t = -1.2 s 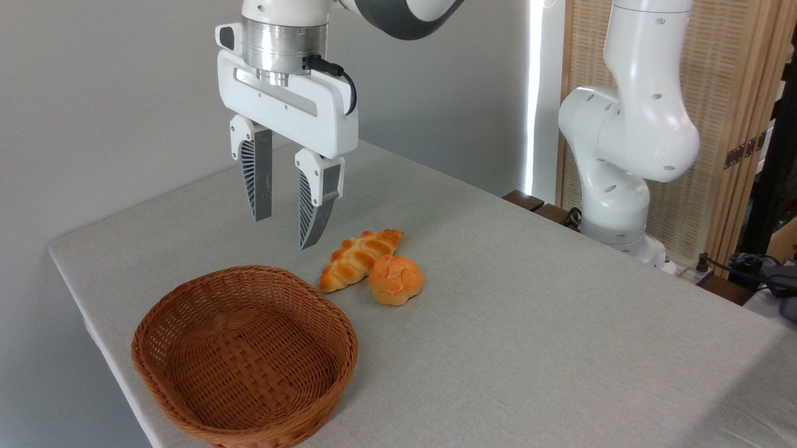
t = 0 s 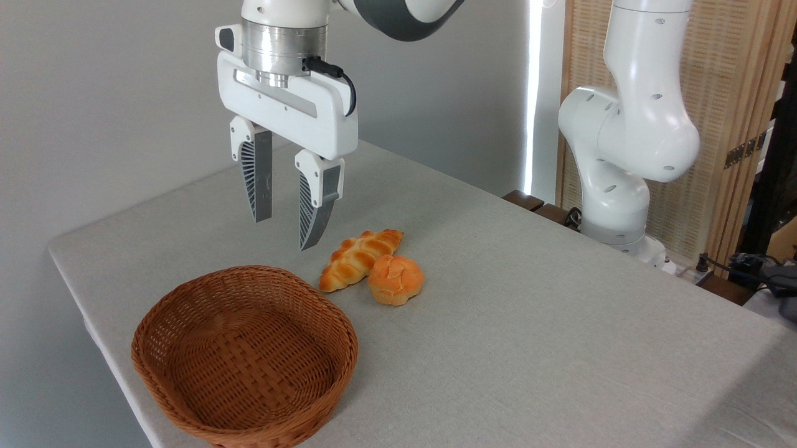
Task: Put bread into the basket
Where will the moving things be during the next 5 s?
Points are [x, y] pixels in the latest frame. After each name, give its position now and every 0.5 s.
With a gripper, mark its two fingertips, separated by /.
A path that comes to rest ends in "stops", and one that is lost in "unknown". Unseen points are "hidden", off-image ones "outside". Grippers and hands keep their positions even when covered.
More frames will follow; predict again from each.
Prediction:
two-finger robot gripper: [261, 220]/[306, 249] [261, 220]/[306, 249] [261, 220]/[306, 249] [261, 220]/[306, 249] [264, 221]/[309, 250] [269, 223]/[313, 252] [273, 225]/[318, 254] [322, 237]/[360, 266] [381, 253]/[411, 281] [379, 257]/[407, 287] [378, 261]/[404, 292]

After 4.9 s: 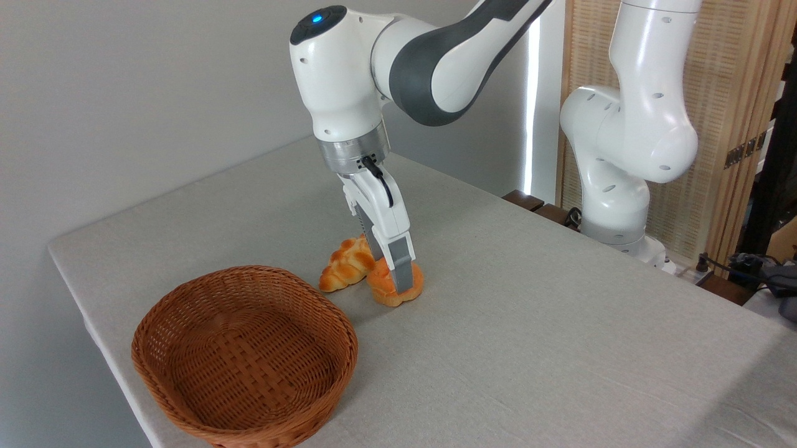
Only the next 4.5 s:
round orange bread bun: [396, 280] [396, 280] [396, 280] [396, 280] [394, 280] [358, 262] [310, 255] [270, 284] [251, 328] [257, 342]
two-finger robot gripper: [377, 260]/[403, 291] [379, 264]/[405, 294] [379, 266]/[403, 296] [380, 268]/[402, 292] [384, 271]/[398, 287] [348, 251]/[363, 267] [300, 242]/[317, 260] [259, 271]/[277, 290] [243, 296]/[268, 325] [236, 282]/[271, 320]

